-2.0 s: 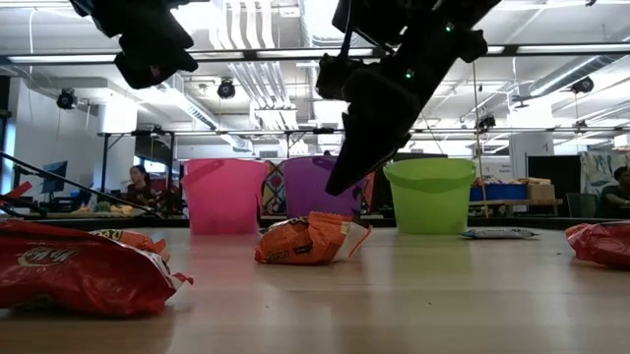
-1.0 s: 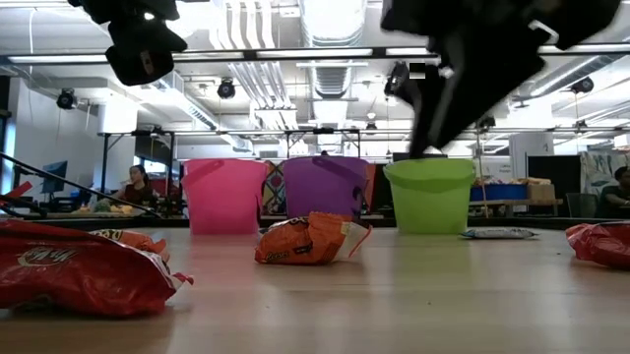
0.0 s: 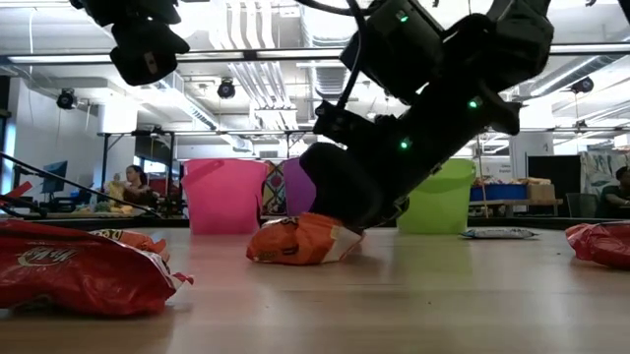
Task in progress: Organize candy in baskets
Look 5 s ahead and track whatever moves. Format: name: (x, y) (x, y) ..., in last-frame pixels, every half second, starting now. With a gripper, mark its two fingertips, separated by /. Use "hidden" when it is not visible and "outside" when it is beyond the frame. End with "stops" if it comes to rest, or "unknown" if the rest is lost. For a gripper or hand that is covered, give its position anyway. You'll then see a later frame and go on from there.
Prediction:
brown and silver candy bar: hidden hidden hidden hidden hidden hidden hidden (274, 79) (237, 130) (231, 147) (231, 156)
robot's left gripper: (184, 48)/(179, 26) (194, 31)/(189, 8) (194, 25)/(188, 0) (232, 16)/outside outside outside outside (271, 69)/(271, 69) (232, 128)/(232, 128) (232, 141)/(233, 140) (231, 142)/(233, 141)
robot's right gripper: (301, 259)/(317, 254) (307, 253)/(313, 253) (305, 165)/(305, 165) (317, 36)/(317, 36) outside outside outside (328, 7)/(339, 24) (335, 30)/(348, 46) (348, 52)/(361, 65) (353, 55)/(367, 69)

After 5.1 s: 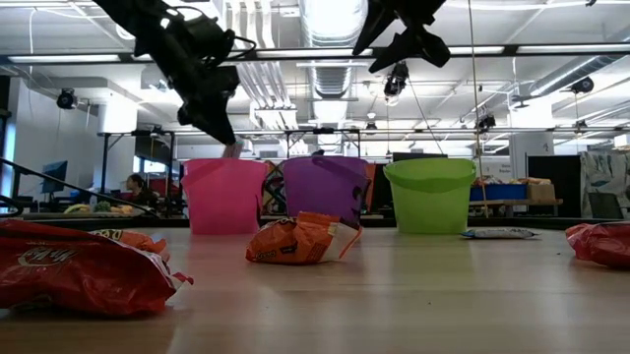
orange candy pack: hidden hidden hidden hidden hidden hidden (595, 218) (458, 138) (346, 89) (331, 120) (329, 139)
robot's left gripper: (230, 143)/(232, 141) (232, 107)/(236, 100) (243, 6)/outside (243, 0)/outside (253, 18)/(254, 1) (257, 27)/(259, 11) (258, 29)/(260, 13) (251, 38)/(252, 24) (239, 27)/(239, 14) (221, 32)/(221, 22) (218, 44)/(222, 35)
robot's right gripper: (356, 57)/(370, 72) (371, 44)/(385, 65) (471, 55)/(493, 74) (561, 119)/(586, 128) (566, 202)/(595, 210) (579, 245)/(596, 247) (582, 241)/(582, 241) (413, 109)/(414, 109) (324, 72)/(324, 72) (318, 111)/(318, 111) (318, 132)/(318, 132)

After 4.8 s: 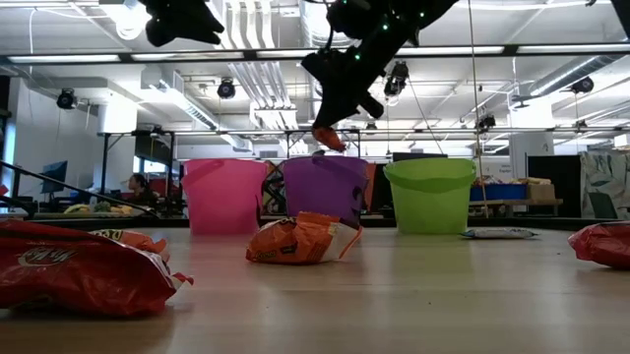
robot's left gripper: (219, 41)/(222, 32) (218, 47)/(223, 38) (217, 64)/(224, 55) (159, 82)/(167, 70) (110, 68)/(115, 52) (32, 131)/(40, 112) (18, 211)/(23, 201) (3, 248)/(6, 249) (4, 251)/(4, 252) (153, 134)/(154, 131) outside
robot's right gripper: (318, 128)/(318, 128) (315, 131)/(319, 133) (321, 128)/(330, 133) (327, 102)/(335, 109) (323, 57)/(330, 70) (324, 42)/(331, 57) (321, 33)/(329, 50) (320, 27)/(328, 45) (324, 30)/(332, 48) (319, 21)/(326, 39) outside

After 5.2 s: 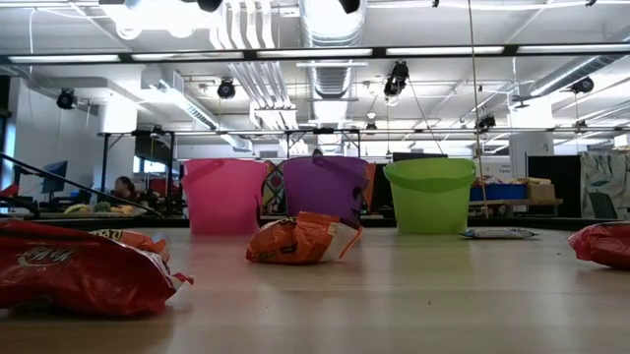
red candy pack: hidden hidden hidden (312, 20) (404, 110) hidden hidden hidden hidden hidden hidden
robot's left gripper: outside outside outside outside (256, 14)/outside (256, 16)/outside (255, 22)/(261, 2) (246, 55)/(254, 38) (247, 63)/(255, 47) stops
robot's right gripper: outside outside outside (311, 26)/(312, 29) (422, 129)/(423, 129) (427, 136)/(429, 136) (421, 136)/(428, 137) (415, 120)/(427, 126) (439, 94)/(451, 105) (563, 116)/(561, 132) outside/(610, 173)

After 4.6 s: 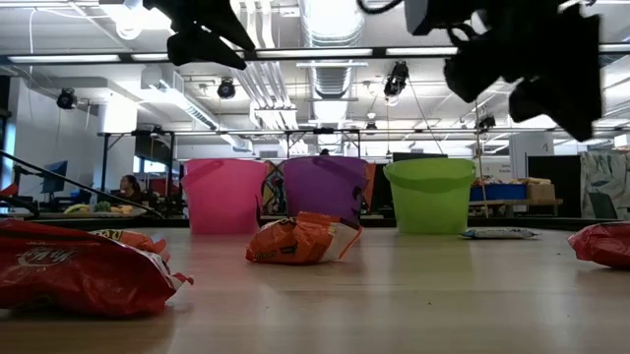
red candy bag: (604, 245) (604, 245) (604, 245) (604, 245) (598, 242) (474, 165) (392, 114) (424, 134) (424, 145) (424, 154) hidden
robot's left gripper: (244, 66)/(252, 50) (244, 66)/(252, 50) (244, 66)/(252, 50) (244, 66)/(252, 50) (244, 66)/(252, 50) (242, 63)/(251, 47) (238, 30)/(247, 18) (226, 53)/(237, 47) (229, 77)/(240, 75) (217, 79)/(229, 80) (213, 82)/(226, 83)
robot's right gripper: (596, 118)/(589, 136) (613, 169)/(594, 188) (606, 207)/(593, 222) (601, 232)/(591, 242) (596, 251)/(594, 253) (386, 91)/(386, 92) (382, 115)/(383, 115) (409, 135)/(409, 136) (407, 153)/(408, 154) (407, 154)/(407, 155) (410, 155)/(410, 161)

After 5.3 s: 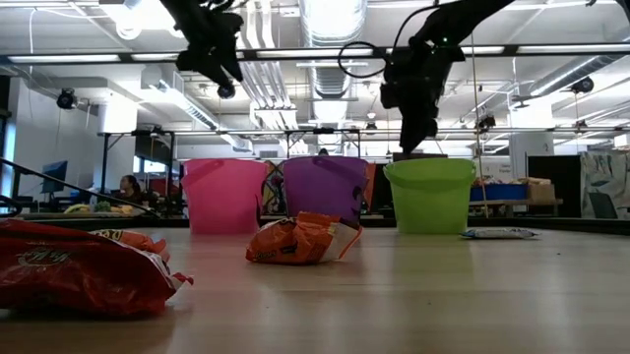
orange candy pack: hidden hidden hidden hidden hidden hidden hidden (53, 176) (177, 46) (233, 3) (244, 4)
robot's left gripper: (229, 87)/(239, 81) (199, 88)/(203, 74) (142, 86)/(146, 65) (43, 136)/(49, 115) outside outside outside (39, 186)/(39, 186) (196, 41)/(196, 41) outside outside
robot's right gripper: (402, 146)/(405, 153) (402, 120)/(408, 130) (404, 89)/(411, 102) (410, 58)/(416, 74) (413, 49)/(420, 66) (413, 49)/(420, 66) (414, 48)/(421, 65) (408, 49)/(414, 65) (333, 12)/(337, 32) outside/(269, 2) outside/(266, 0)

